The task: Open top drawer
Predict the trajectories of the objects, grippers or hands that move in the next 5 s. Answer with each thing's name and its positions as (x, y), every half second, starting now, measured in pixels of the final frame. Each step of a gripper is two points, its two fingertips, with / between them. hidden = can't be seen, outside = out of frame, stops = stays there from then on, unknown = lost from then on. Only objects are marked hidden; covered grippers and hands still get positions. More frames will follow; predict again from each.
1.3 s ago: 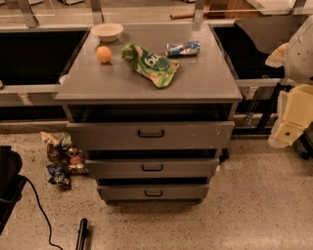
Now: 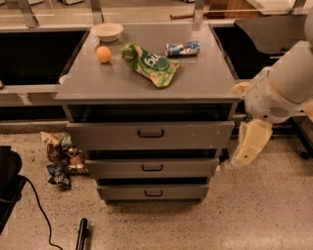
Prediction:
gray top drawer: (151, 126) (151, 126) (151, 126) (151, 126) (151, 126) (150, 128) (150, 130) (150, 134) (151, 138) stops
robot gripper: (231, 91)/(235, 164) (220, 101)/(223, 169) (212, 111)/(217, 174) (207, 115)/(214, 174) (202, 115)/(212, 168) (202, 120)/(208, 161) (201, 125)/(204, 153) (201, 133)/(202, 149) (201, 140)/(202, 151) stops

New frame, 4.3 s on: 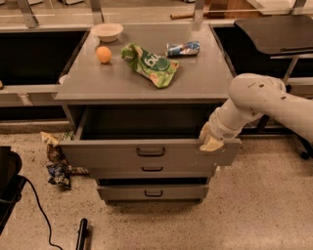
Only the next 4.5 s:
gray top drawer: (151, 138) (151, 138) (151, 138) (151, 139) (151, 139) (151, 138) (151, 142) (151, 146) (151, 148) (151, 149)
robot gripper: (200, 138)/(201, 149) (200, 138)/(201, 149) (200, 139)/(202, 154) (199, 140)/(202, 162) (198, 139)/(203, 170) (196, 138)/(205, 178) (197, 145)/(203, 176) (198, 151)/(202, 172) (199, 151)/(203, 175) (199, 142)/(207, 182)

